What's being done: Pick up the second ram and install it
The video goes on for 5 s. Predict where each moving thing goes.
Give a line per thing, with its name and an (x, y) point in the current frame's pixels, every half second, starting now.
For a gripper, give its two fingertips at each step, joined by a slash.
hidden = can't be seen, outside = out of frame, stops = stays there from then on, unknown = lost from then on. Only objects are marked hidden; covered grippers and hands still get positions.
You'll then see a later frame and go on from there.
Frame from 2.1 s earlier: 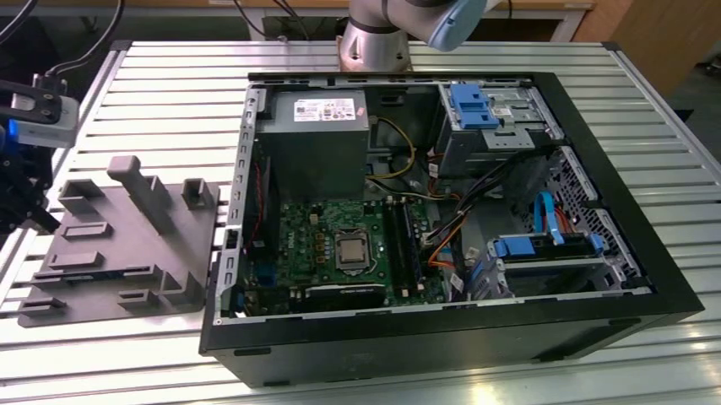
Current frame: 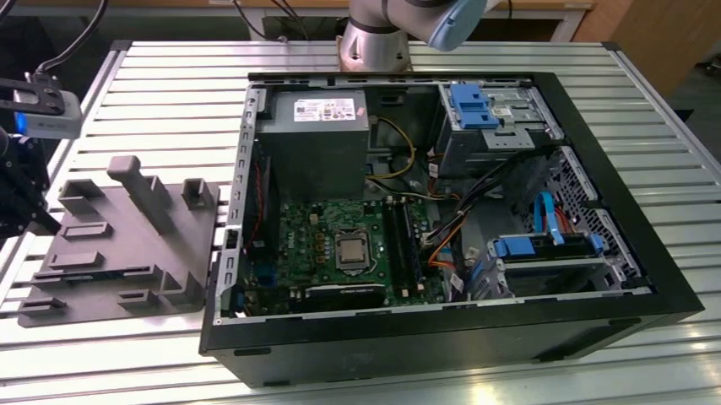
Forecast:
gripper: (51, 237)/(51, 237) (52, 238)/(52, 239) (54, 240)/(54, 240) (55, 241)/(55, 241) (56, 242)/(56, 242) (57, 243)/(57, 243) (59, 244)/(58, 244) (59, 245)/(59, 245) stops

